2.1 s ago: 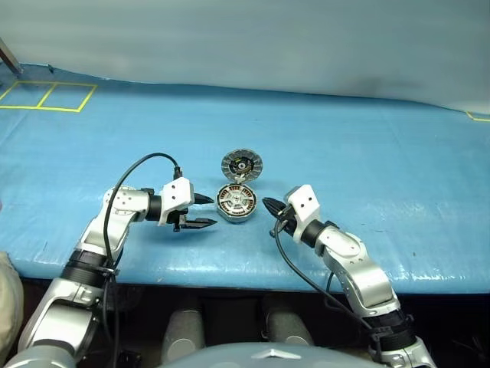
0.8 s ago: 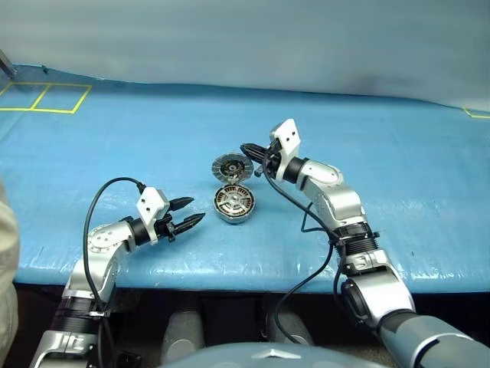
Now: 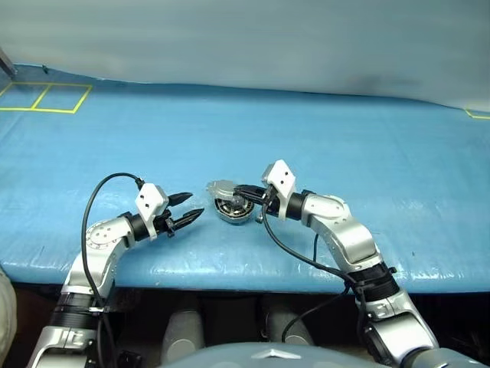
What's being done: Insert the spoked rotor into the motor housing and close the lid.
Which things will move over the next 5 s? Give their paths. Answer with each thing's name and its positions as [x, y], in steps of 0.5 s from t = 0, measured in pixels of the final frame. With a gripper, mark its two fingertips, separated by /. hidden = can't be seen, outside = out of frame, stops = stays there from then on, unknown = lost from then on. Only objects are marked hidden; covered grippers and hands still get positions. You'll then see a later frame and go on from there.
round silver motor lid: [227, 190] [227, 198] [228, 199] [228, 199] [228, 199] [229, 199] [230, 200] [231, 201] [234, 202] stops
right gripper: [234, 189]/[236, 186] [229, 202]/[231, 199] [225, 203]/[232, 197] [221, 202]/[236, 190] [217, 201]/[238, 184] [217, 202]/[237, 183] [218, 203]/[236, 184] [221, 204]/[236, 186] [224, 206]/[236, 186] stops

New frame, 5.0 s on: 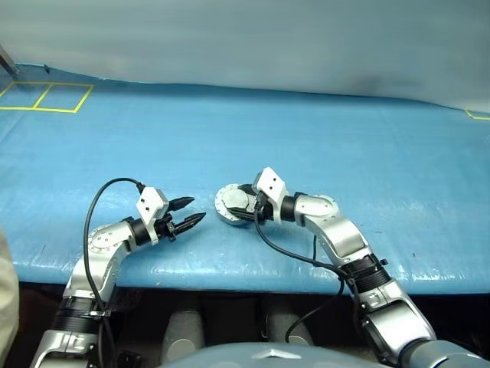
left gripper: [195, 199]/[207, 212] [195, 199]/[206, 213] [201, 198]/[211, 209] [212, 196]/[217, 202] [220, 194]/[222, 197] [222, 196]/[223, 198] [227, 199]/[228, 201] [227, 200]/[229, 202] [225, 200]/[226, 202] stops
right gripper: [227, 209]/[237, 187] [227, 208]/[237, 186] [227, 207]/[237, 185] [227, 207]/[237, 185] [227, 206]/[237, 184] [227, 206]/[238, 184] [227, 203]/[243, 179] [241, 181]/[259, 168] [256, 188]/[263, 195] [249, 193]/[255, 204] [247, 191]/[252, 205]

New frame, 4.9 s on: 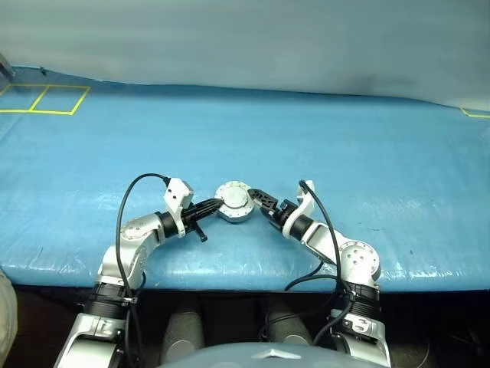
round silver motor housing: [234, 202] [234, 202] [231, 200] [236, 182] [236, 164] [225, 166] [215, 168] [214, 170] [205, 173] [155, 166] [140, 174]
round silver motor lid: [235, 199] [234, 199] [231, 196] [236, 178] [236, 160] [225, 162] [214, 163] [213, 166] [204, 169] [154, 163] [139, 170]
left gripper: [223, 199]/[224, 202] [222, 199]/[224, 202] [218, 200]/[220, 202] [212, 186]/[210, 194] [206, 173]/[202, 184] [209, 163]/[206, 179] [213, 154]/[210, 174] [216, 155]/[213, 170] [207, 158]/[206, 173] [155, 152]/[156, 166] [141, 159]/[144, 174]
right gripper: [247, 190]/[253, 205] [243, 195]/[249, 206] [244, 192]/[249, 204] [251, 175]/[254, 189] [252, 159]/[254, 173] [242, 159]/[245, 174] [232, 160]/[236, 175] [230, 163]/[235, 177] [234, 155]/[242, 176] [234, 166]/[241, 177] [226, 178]/[242, 176]

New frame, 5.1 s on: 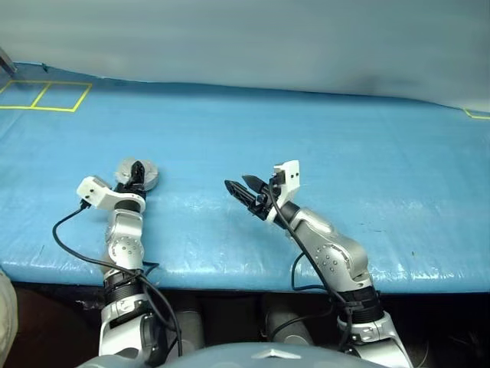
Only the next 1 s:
left gripper: [138, 160]/[142, 176] [155, 153]/[171, 170] [196, 156]/[221, 173]
right gripper: [224, 180]/[242, 176] [236, 182]/[255, 173] [257, 185]/[276, 171]

